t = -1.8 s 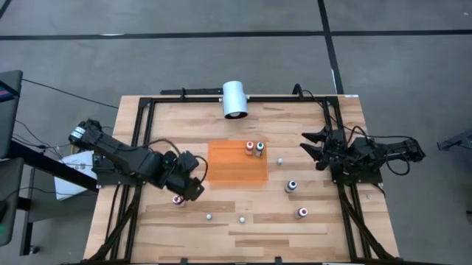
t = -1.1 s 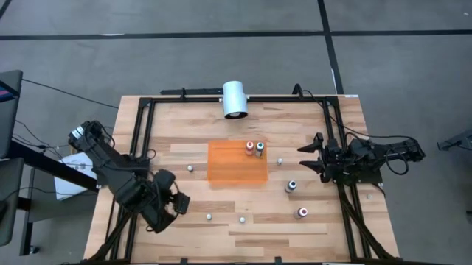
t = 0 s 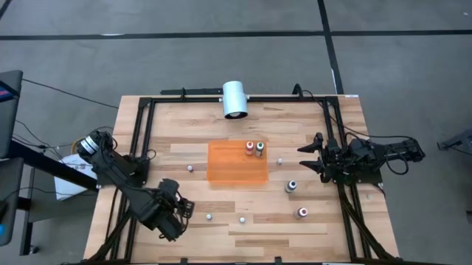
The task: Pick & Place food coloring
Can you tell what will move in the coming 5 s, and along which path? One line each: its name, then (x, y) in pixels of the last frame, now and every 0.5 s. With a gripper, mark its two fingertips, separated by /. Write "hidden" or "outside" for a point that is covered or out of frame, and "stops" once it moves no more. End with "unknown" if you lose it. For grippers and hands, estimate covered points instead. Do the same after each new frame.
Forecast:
pink food coloring bottle: hidden hidden hidden hidden hidden (201, 177) (220, 169) (235, 170) hidden hidden hidden
robot's left gripper: (169, 196)/(182, 200) (171, 199)/(183, 201) (171, 197)/(183, 200) (174, 198)/(181, 199) (179, 189)/(187, 190) (198, 168)/(205, 172) (220, 162)/(225, 170) (234, 163)/(237, 173) (236, 146)/(242, 153) (235, 140)/(242, 143) (234, 141)/(241, 145)

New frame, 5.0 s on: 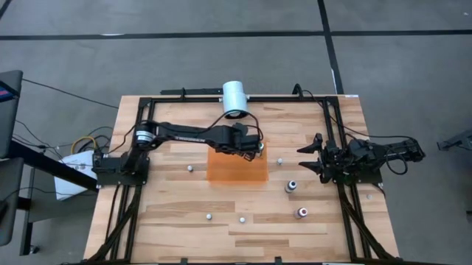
robot's left gripper: (234, 141)/(241, 145) (236, 141)/(242, 144) (239, 147)/(245, 150) (239, 145)/(245, 148) (238, 144)/(246, 148) (238, 145)/(247, 151) (229, 136)/(239, 143) (226, 148)/(234, 157) (224, 148)/(233, 158) (218, 138)/(228, 148) (214, 152)/(222, 161)

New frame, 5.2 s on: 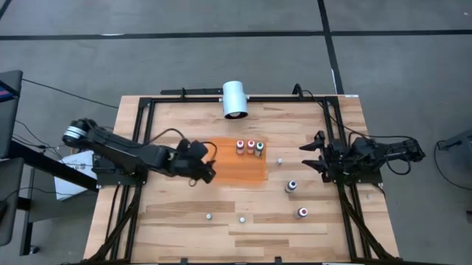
robot's left gripper: (208, 152)/(216, 160) (196, 145)/(201, 153) (184, 136)/(187, 144) (179, 138)/(182, 146) stops
robot's right gripper: (302, 161)/(299, 149) (301, 161)/(298, 149) (295, 163)/(293, 150) (296, 170)/(293, 158) (295, 191)/(292, 180) (292, 189)/(291, 178) stops

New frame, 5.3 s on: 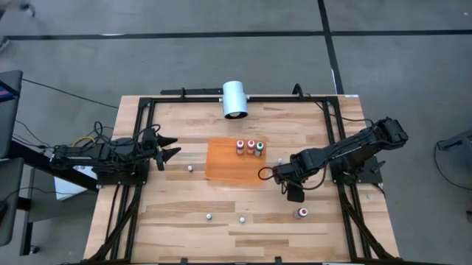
black food coloring bottle: hidden hidden (270, 174) (240, 156) (233, 150) (229, 143) hidden hidden hidden hidden hidden
robot's right gripper: (291, 187)/(291, 180) (290, 187)/(291, 180) (270, 178)/(270, 170) (242, 161)/(241, 151) (235, 155)/(235, 145) (230, 147)/(231, 138) stops

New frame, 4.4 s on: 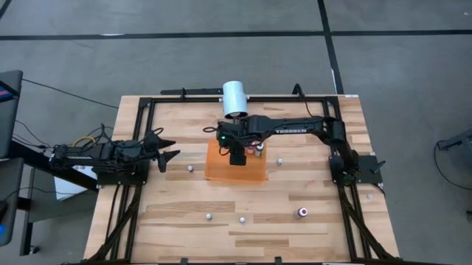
robot's right gripper: (233, 147)/(233, 140) (232, 147)/(232, 140) (232, 148)/(232, 140) (233, 149)/(233, 141) (232, 149)/(232, 141) (233, 151)/(233, 141) (235, 145)/(235, 135) (253, 153)/(252, 143) (256, 146)/(256, 136) (256, 152)/(256, 141) (274, 157)/(276, 147)

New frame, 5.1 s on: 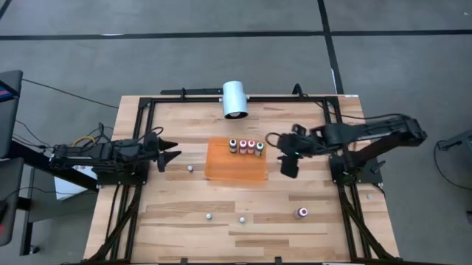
robot's right gripper: (278, 157)/(281, 147) (295, 166)/(298, 156) (304, 184)/(306, 174) (310, 194)/(311, 185) (312, 202)/(312, 193) (313, 215)/(312, 206) (306, 216)/(306, 207) (303, 217)/(303, 207) (302, 217)/(301, 208) (299, 221)/(299, 213) (298, 219)/(298, 212)

